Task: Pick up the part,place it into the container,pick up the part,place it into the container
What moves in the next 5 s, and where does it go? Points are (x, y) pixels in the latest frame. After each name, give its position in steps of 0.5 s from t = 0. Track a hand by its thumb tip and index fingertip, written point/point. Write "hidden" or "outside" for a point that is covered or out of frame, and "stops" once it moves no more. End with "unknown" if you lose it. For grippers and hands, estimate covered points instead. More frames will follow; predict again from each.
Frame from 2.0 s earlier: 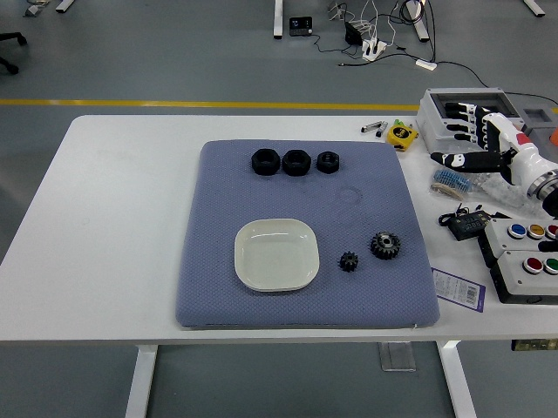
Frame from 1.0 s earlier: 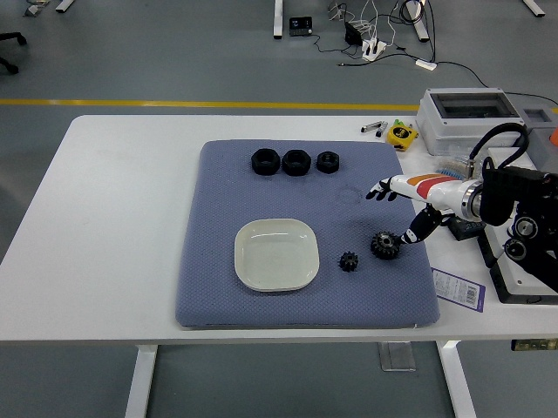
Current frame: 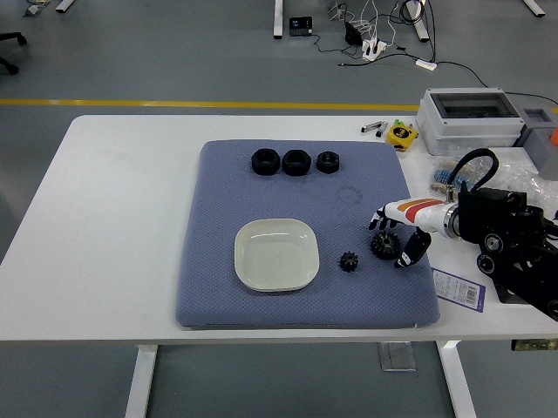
large black gear: (385, 246) (385, 246) (386, 246) (381, 232) (342, 234) (293, 249) (287, 271) (288, 276) stops
five-fingered robot hand: (396, 265)/(371, 227) (391, 266)/(372, 233) (390, 259)/(374, 238) (385, 246)/(369, 223) (346, 248)/(328, 224) (298, 263)/(278, 239) (287, 272)/(254, 228) (317, 264)/(296, 219) (338, 268)/(329, 239) (349, 269)/(342, 250) (354, 271)/(346, 255)

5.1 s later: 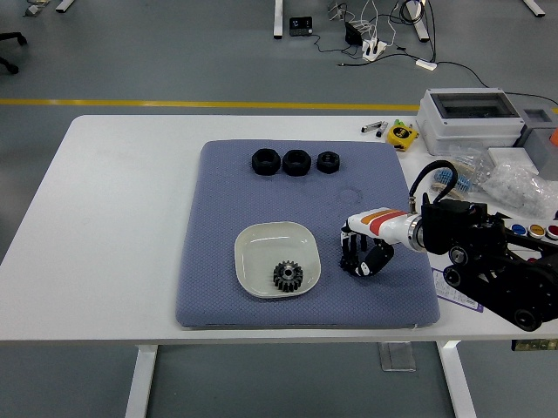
small black gear: (349, 262) (347, 261) (343, 258) (308, 242) (278, 240) (271, 254) stops
five-fingered robot hand: (355, 272)/(346, 256) (353, 271)/(344, 254) (349, 267)/(339, 251) (312, 254)/(304, 235) (282, 253)/(276, 233) (264, 261)/(257, 212) (276, 209)/(283, 152) (343, 155)/(332, 109) (431, 94)/(408, 91) (463, 122)/(427, 120) (440, 145)/(415, 143)

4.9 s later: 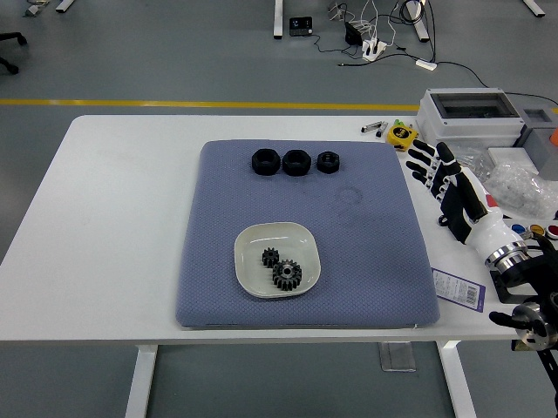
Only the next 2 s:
five-fingered robot hand: (440, 145)/(414, 142) (441, 147)/(418, 145) (431, 150)/(406, 147) (420, 155)/(394, 151) (433, 150)/(406, 146)

